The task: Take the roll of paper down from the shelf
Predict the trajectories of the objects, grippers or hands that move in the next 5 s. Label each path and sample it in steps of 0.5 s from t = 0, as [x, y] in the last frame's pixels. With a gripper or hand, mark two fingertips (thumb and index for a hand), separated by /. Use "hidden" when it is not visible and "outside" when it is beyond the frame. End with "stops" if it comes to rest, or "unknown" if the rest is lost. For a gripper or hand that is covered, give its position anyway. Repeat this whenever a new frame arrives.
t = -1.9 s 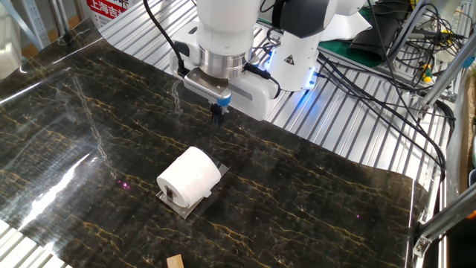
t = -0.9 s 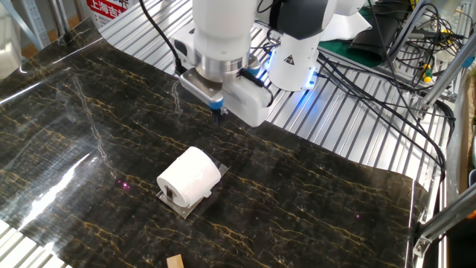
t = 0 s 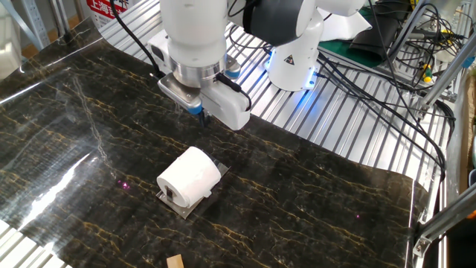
gripper: [204, 123]/[204, 123] [202, 125]/[202, 125] [201, 127]/[201, 127] [202, 128]/[202, 128] [201, 128]/[201, 128] [202, 127]/[202, 127] [202, 128]/[202, 128] [200, 134]/[200, 134] [196, 145]/[196, 145] [194, 155]/[194, 155] [194, 160]/[194, 160]

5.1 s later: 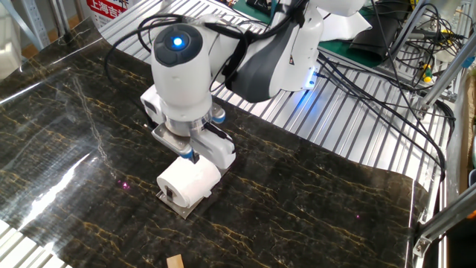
human hand: outside [312, 267]/[306, 255] [274, 231]/[268, 216] [245, 202]/[239, 187] [236, 193]/[230, 178] [229, 185]/[222, 170] [229, 186]/[221, 177] [228, 186]/[220, 183] [231, 186]/[223, 180] [237, 186]/[228, 178] [294, 244]/[287, 232]
gripper: [194, 160]/[194, 160] [190, 162]/[190, 162] [188, 162]/[188, 162] [188, 163]/[188, 163] [188, 163]/[188, 163] [188, 163]/[188, 163] [174, 154]/[202, 172] [176, 158]/[202, 178] [177, 159]/[199, 182] [175, 162]/[196, 186] [175, 164]/[196, 188]

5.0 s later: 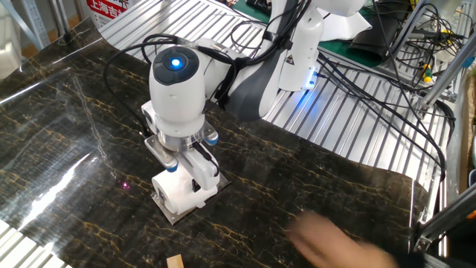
white paper roll: [184, 185] [184, 185] [184, 185] [185, 185] [186, 184] [187, 184] [190, 183] [198, 179] [208, 174] [216, 170] [225, 165]
gripper: [175, 164]/[196, 188] [175, 167]/[195, 192] [174, 170]/[193, 195] [174, 170]/[193, 195] [174, 170]/[193, 195] [177, 174]/[191, 192] [179, 168]/[193, 186] [188, 163]/[202, 182] [198, 160]/[212, 177] [208, 153]/[223, 170] [214, 149]/[229, 165]

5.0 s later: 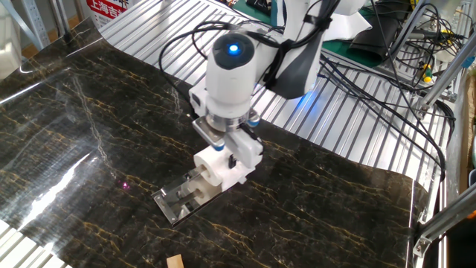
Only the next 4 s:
white paper roll: [225, 165] [234, 160] [239, 158] [244, 156] [250, 153] [250, 153] [250, 159] stops
gripper: [216, 148]/[232, 164] [226, 144]/[243, 160] [229, 143]/[247, 157] [234, 143]/[254, 154] [239, 141]/[261, 151] [240, 141]/[261, 151] [239, 140]/[262, 152] [236, 138]/[265, 154] [235, 143]/[264, 161]

